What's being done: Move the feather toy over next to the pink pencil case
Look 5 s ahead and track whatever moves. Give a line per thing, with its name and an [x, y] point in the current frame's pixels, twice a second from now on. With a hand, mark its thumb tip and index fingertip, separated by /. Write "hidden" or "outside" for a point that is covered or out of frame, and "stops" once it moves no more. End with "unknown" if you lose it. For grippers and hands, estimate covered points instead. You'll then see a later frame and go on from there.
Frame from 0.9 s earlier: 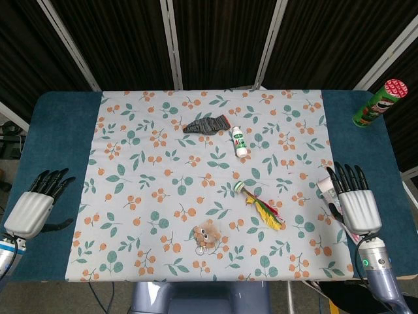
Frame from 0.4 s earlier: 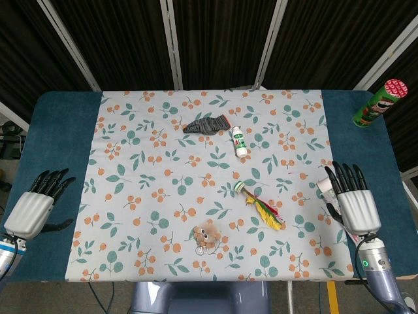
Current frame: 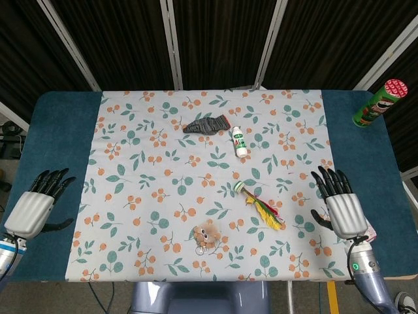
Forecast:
colorful feather shuttlecock toy: [261, 207] [261, 207] [261, 207] [261, 207] [261, 207] [261, 205] [261, 203] [270, 195] [289, 184] [295, 180] [298, 177]
right robot hand: [312, 210]/[312, 172] [276, 218]/[275, 187] [265, 221]/[265, 201] [266, 218]/[266, 204] [267, 214]/[269, 206] [268, 210]/[269, 206] [267, 209]/[268, 206] [273, 198]/[273, 195] [281, 187]/[278, 180] [286, 184]/[283, 178] [288, 182]/[285, 176]

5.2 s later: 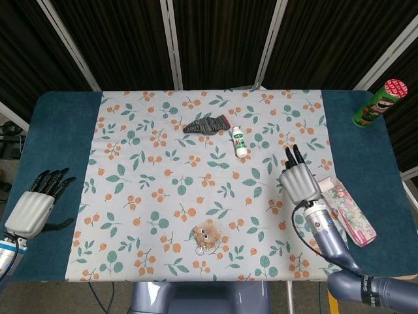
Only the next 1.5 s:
right robot hand: [288, 181]/[285, 175] [285, 178]/[277, 162] [292, 181]/[282, 154] [321, 197]/[323, 160]

